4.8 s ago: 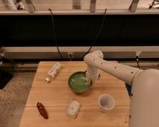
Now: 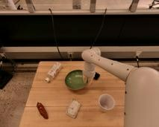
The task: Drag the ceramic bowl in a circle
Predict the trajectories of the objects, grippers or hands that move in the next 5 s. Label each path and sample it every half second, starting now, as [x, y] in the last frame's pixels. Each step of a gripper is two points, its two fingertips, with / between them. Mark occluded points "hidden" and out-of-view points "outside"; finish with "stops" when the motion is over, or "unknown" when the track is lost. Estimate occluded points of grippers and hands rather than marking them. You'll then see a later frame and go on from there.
green ceramic bowl: [77, 80] [72, 82] [70, 87] [75, 89] [80, 85] [77, 80] [71, 81] [69, 85] [73, 88] [78, 86] [80, 82]
robot's right gripper: [87, 85]/[86, 85] [83, 86]/[82, 85] [81, 91]/[80, 91] [89, 93]/[87, 92] [92, 88]/[91, 88] [88, 83]/[87, 83] [81, 84]/[80, 84] [80, 89]/[78, 89] [86, 92]/[85, 91] [91, 90]/[90, 90] [92, 85]/[91, 85]

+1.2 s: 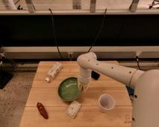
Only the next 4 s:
green ceramic bowl: [71, 89] [79, 88] [79, 83] [75, 80] [68, 82] [69, 87] [75, 88] [79, 84] [80, 80]
robot's right gripper: [83, 93]/[82, 92] [91, 91]/[90, 91] [91, 86]/[90, 85] [85, 83]/[84, 83] [79, 86]/[78, 86] [82, 91]/[81, 91] [88, 91]/[87, 91] [92, 88]/[91, 87] [91, 84]/[90, 84]

